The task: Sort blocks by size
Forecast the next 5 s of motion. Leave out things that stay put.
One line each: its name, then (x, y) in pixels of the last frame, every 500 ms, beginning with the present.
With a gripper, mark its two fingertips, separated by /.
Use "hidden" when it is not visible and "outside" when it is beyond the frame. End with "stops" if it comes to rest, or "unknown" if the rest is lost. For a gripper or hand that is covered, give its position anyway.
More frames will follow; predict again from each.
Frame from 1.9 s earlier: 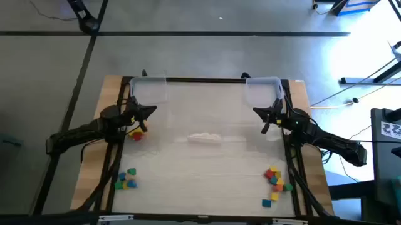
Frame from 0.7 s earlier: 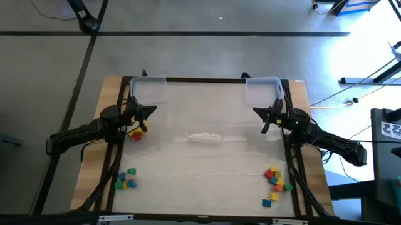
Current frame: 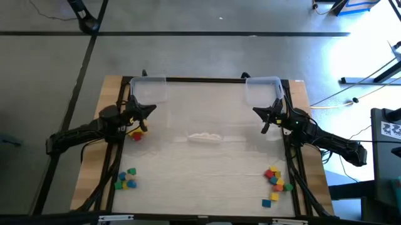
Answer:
robot's right gripper: (253, 109)/(253, 109) (253, 108)/(253, 108) (253, 115)/(253, 115) (248, 132)/(248, 132) (248, 154)/(248, 153) (265, 161)/(265, 161) (267, 175)/(271, 170) (267, 178)/(272, 169) (267, 177)/(271, 169) (268, 176)/(270, 170) (260, 173)/(262, 167)

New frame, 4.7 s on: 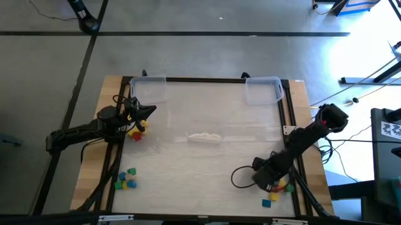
robot's left gripper: (156, 107)/(156, 107) (156, 108)/(156, 108) (156, 108)/(156, 108) (156, 108)/(156, 108) (157, 109)/(157, 109) (156, 108)/(156, 108) (154, 102)/(155, 110) (160, 100)/(163, 107) (147, 108)/(154, 112) (140, 111)/(149, 116) (141, 118)/(148, 122)
robot's right gripper: (267, 178)/(270, 173) (258, 160)/(259, 154) (256, 116)/(259, 111) (256, 90)/(261, 87) (260, 84)/(265, 82) (257, 87)/(266, 82) (233, 98)/(239, 89) (228, 117)/(231, 106) (228, 120)/(230, 109) stops

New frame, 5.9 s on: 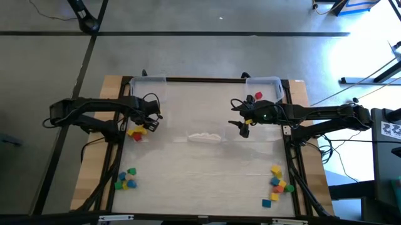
robot's left gripper: (142, 122)/(147, 124) (142, 117)/(145, 120) (147, 87)/(151, 90) (145, 84)/(150, 86) (144, 86)/(151, 89) (153, 96)/(159, 101) (148, 113)/(153, 118) (143, 122)/(149, 127) (140, 127)/(145, 132) stops

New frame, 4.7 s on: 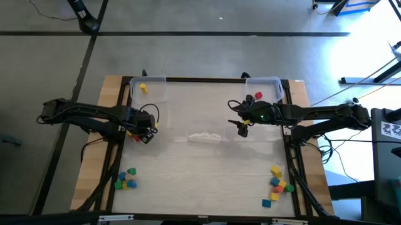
robot's left gripper: (141, 130)/(144, 132) (148, 124)/(151, 128) (149, 93)/(154, 97) (143, 86)/(148, 88) (149, 93)/(153, 96) (150, 93)/(155, 95) (149, 92)/(156, 96) (148, 101)/(155, 106) (140, 114)/(148, 119) (135, 123)/(143, 128) (137, 129)/(144, 134)

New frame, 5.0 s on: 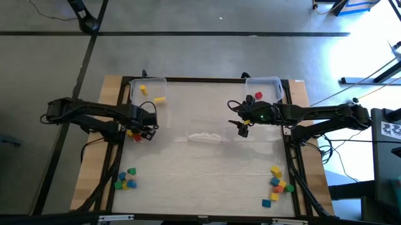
robot's left gripper: (137, 129)/(144, 134) (149, 129)/(156, 134) (148, 125)/(155, 129) (148, 127)/(155, 131) (150, 128)/(155, 132) (151, 130)/(154, 132) (163, 125)/(167, 128) (189, 119)/(191, 122) (194, 123)/(196, 127) (193, 122)/(196, 128) (181, 120)/(184, 127)

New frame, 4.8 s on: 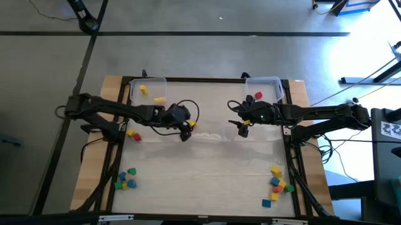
red cube: (137, 137) (137, 137) (137, 137) hidden hidden hidden hidden (182, 131) (189, 125) (197, 123) (200, 129)
robot's left gripper: (190, 119)/(193, 126) (163, 126)/(167, 133) (143, 130)/(148, 137) (137, 131)/(142, 137) (137, 133)/(141, 139) (135, 136)/(138, 141) (140, 137)/(142, 141) (171, 132)/(172, 137) (189, 121)/(190, 126) (197, 119)/(199, 124) (196, 119)/(199, 127)

